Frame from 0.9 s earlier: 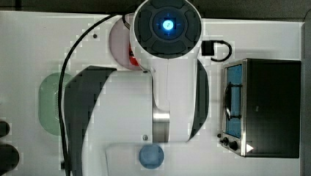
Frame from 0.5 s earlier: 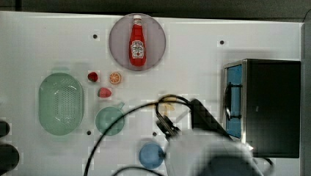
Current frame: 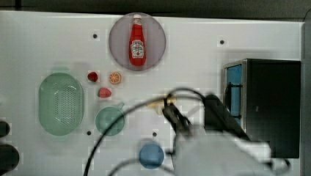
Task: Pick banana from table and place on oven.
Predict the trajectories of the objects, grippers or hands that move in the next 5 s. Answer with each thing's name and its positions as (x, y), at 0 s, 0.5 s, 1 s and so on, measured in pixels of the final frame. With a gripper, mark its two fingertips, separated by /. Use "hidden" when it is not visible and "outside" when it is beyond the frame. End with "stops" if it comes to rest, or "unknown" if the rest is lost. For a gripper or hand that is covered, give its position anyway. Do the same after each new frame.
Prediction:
peeled yellow banana: (164, 104) hidden (164, 104) hidden hidden hidden hidden hidden (246, 81) (280, 98) (276, 96)
gripper: (196, 143)/(173, 112) (181, 112)/(165, 93) (172, 107)/(158, 90) (169, 118)/(156, 102) (168, 116)/(161, 107) (166, 107)/(160, 101) (168, 103)/(162, 96) (191, 84)/(183, 74) (242, 100)/(236, 90) (277, 118)/(270, 108) (273, 114)/(261, 100)

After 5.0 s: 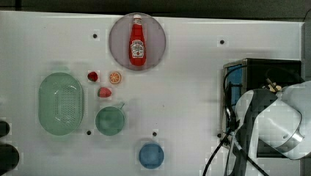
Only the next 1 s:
peeled yellow banana: (275, 95) hidden (267, 96)
gripper: (273, 113)/(260, 99) (279, 110)/(259, 92) (242, 98)/(217, 80)

